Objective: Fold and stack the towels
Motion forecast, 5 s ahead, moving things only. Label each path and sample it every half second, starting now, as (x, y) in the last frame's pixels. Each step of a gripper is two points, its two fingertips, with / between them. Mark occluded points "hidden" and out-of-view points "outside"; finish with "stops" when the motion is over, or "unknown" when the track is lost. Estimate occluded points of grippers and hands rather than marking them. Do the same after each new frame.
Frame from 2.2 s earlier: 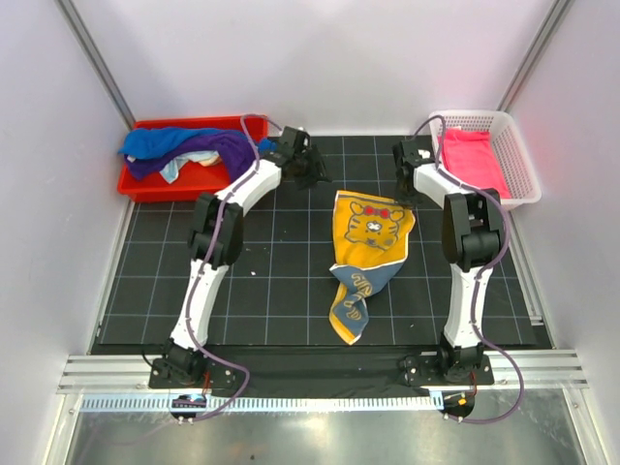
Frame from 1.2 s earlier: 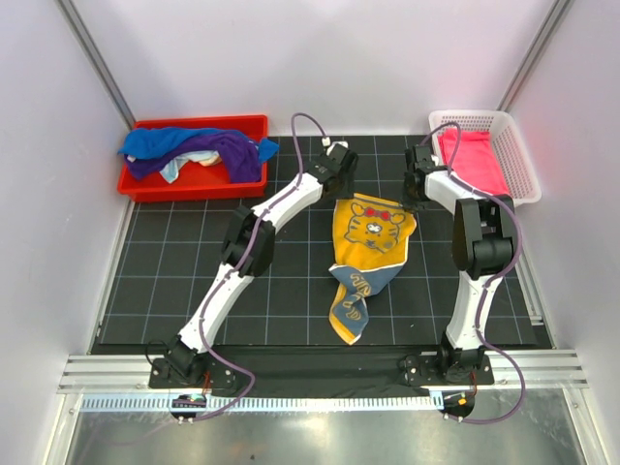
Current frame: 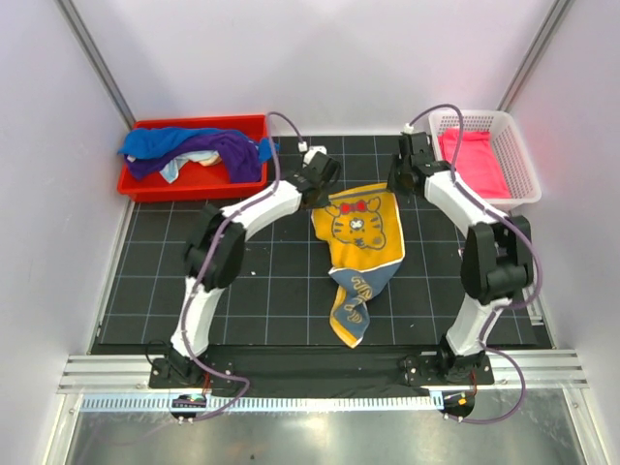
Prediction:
yellow and grey tiger towel: (360, 251) (358, 221) (358, 228) (341, 231) (330, 223) (326, 216) (326, 217) (326, 228) (326, 238) stops
robot's left gripper: (318, 202)/(318, 202) (313, 178)/(313, 178) (306, 179)/(306, 179) (294, 158)/(294, 158) (296, 140)/(296, 140) (291, 128)/(291, 128) (292, 160)/(292, 160) (286, 174)/(286, 174) (291, 201)/(291, 201) (289, 217)/(289, 217) (288, 222)/(288, 222)
robot's right gripper: (392, 189)/(392, 189) (398, 161)/(399, 161) (426, 158)/(427, 158) (401, 157)/(402, 157) (373, 153)/(374, 153) (369, 130)/(369, 131) (370, 152)/(370, 152) (368, 174)/(368, 174) (371, 199)/(372, 200) (369, 215)/(370, 215) (370, 221)/(371, 221)

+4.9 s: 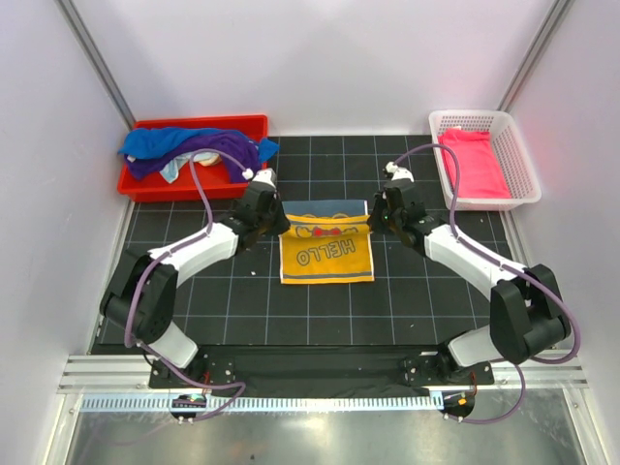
robot's left gripper: (288, 223)/(288, 223) (288, 234)/(288, 234) (288, 243)/(288, 243) (286, 249)/(290, 248) (282, 242)/(291, 241) (284, 246)/(292, 245) (281, 202)/(287, 201) (277, 212)/(283, 212) (277, 212)/(284, 211) (276, 206)/(284, 205) (278, 209)/(287, 207)
robot's right gripper: (370, 221)/(371, 221) (370, 228)/(371, 228) (369, 242)/(370, 242) (368, 244)/(371, 244) (368, 247)/(376, 247) (366, 245)/(374, 245) (359, 203)/(367, 204) (357, 209)/(364, 210) (360, 207)/(368, 207) stops

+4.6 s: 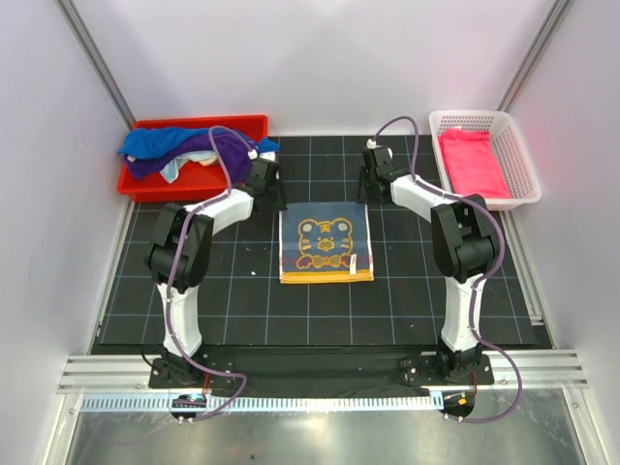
yellow and grey tiger towel: (325, 243) (325, 243) (325, 243) (327, 237) (328, 231) (329, 227) (328, 235) (328, 241) stops
robot's left gripper: (276, 206)/(284, 205) (278, 208)/(288, 206) (283, 207)/(287, 206) (290, 201)/(290, 201) (295, 181)/(295, 181) (292, 187)/(292, 187) (286, 206)/(286, 206) (286, 219)/(286, 219) (285, 228)/(285, 228) (279, 233)/(287, 231) (284, 223)/(288, 222)
robot's right gripper: (360, 201)/(369, 202) (358, 205)/(367, 206) (361, 206)/(365, 206) (367, 202)/(369, 202) (369, 192)/(371, 192) (372, 199)/(373, 199) (370, 215)/(372, 215) (372, 233)/(374, 233) (372, 240)/(373, 240) (370, 244)/(378, 245) (369, 234)/(378, 235)

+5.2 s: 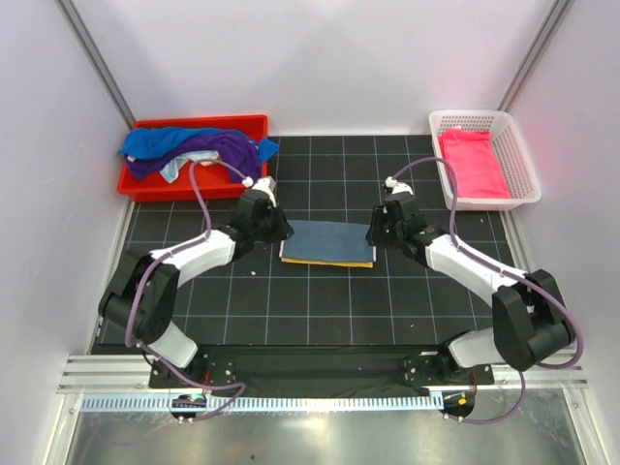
yellow and grey tiger towel: (328, 243) (328, 244) (328, 244) (328, 244) (328, 244) (329, 245) (339, 248) (396, 261) (445, 277) (475, 279) (484, 248)
robot's left gripper: (290, 231)/(292, 231) (288, 247)/(289, 247) (284, 236)/(288, 235) (257, 218)/(263, 216) (221, 218)/(230, 214) (220, 223)/(229, 219) (222, 227)/(231, 224) (227, 227)/(235, 224) (234, 226)/(241, 223) (244, 232)/(251, 230) (248, 233)/(255, 232)
robot's right gripper: (367, 237)/(376, 238) (369, 260)/(378, 260) (371, 239)/(380, 239) (304, 229)/(314, 228) (278, 241)/(294, 239) (283, 241)/(296, 240) (299, 242)/(301, 242) (359, 238)/(360, 239) (420, 246)/(422, 247) (473, 245)/(473, 246) (493, 203)/(493, 205)

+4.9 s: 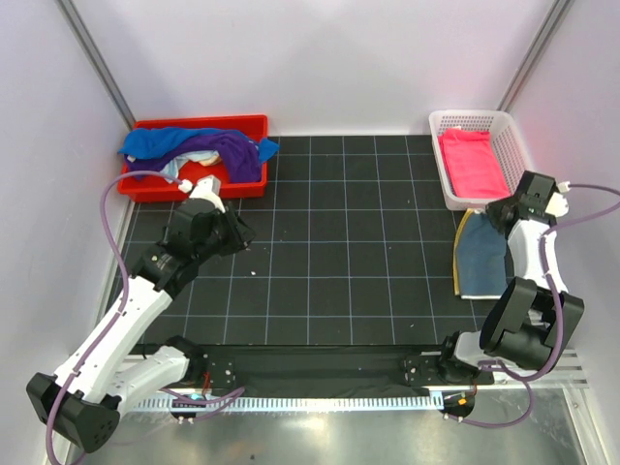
yellow and grey tiger towel: (482, 255) (491, 223) (500, 180) (489, 167) (485, 163) stops
pale blue patterned towel: (190, 164) (190, 164) (190, 164) (190, 164) (190, 164) (190, 164) (190, 164) (190, 164) (190, 164) (190, 164) (208, 163)
robot's left gripper: (247, 233)/(254, 232) (249, 233)/(255, 231) (246, 230)/(252, 229) (246, 230)/(252, 229) (246, 229)/(252, 227) (247, 229)/(253, 228) (244, 218)/(253, 215) (222, 160)/(239, 151) (234, 172)/(249, 166) (239, 168)/(239, 168) (230, 138)/(230, 138)
robot's right gripper: (489, 212)/(490, 214) (498, 183)/(499, 185) (498, 137)/(498, 139) (483, 136)/(483, 138) (476, 134)/(476, 136) (474, 120)/(478, 137) (469, 111)/(474, 132) (393, 141)/(406, 158) (366, 168)/(382, 180) (365, 174)/(380, 183) (362, 174)/(377, 184)

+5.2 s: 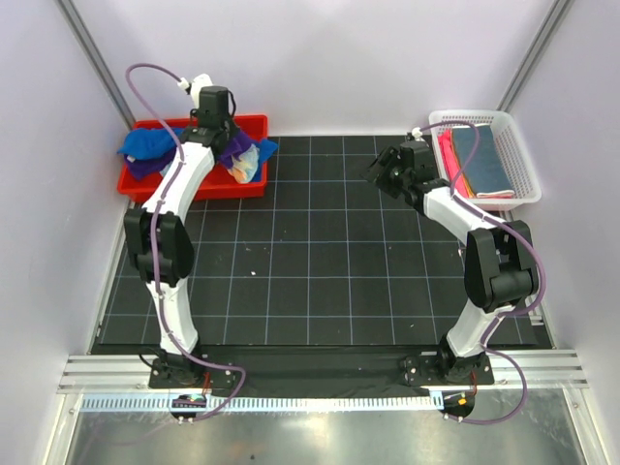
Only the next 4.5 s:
purple towel: (198, 149) (205, 125) (246, 136) (294, 161) (315, 222) (320, 262) (322, 270) (322, 270) (326, 269) (333, 268)
robot's left gripper: (226, 127)/(226, 127) (216, 95)/(216, 95) (211, 61)/(211, 61) (337, 151)/(337, 151) (357, 286)/(357, 286) (361, 298)/(366, 300) (280, 221)/(290, 217) (260, 198)/(268, 194) (281, 188)/(290, 183) (307, 184)/(318, 182)
robot's right gripper: (361, 175)/(376, 184) (357, 177)/(372, 185) (356, 177)/(372, 185) (394, 160)/(410, 171) (391, 177)/(408, 186) (343, 195)/(361, 199) (297, 190)/(314, 189) (299, 198)/(302, 197) (337, 207)/(337, 207) (350, 211)/(350, 211)

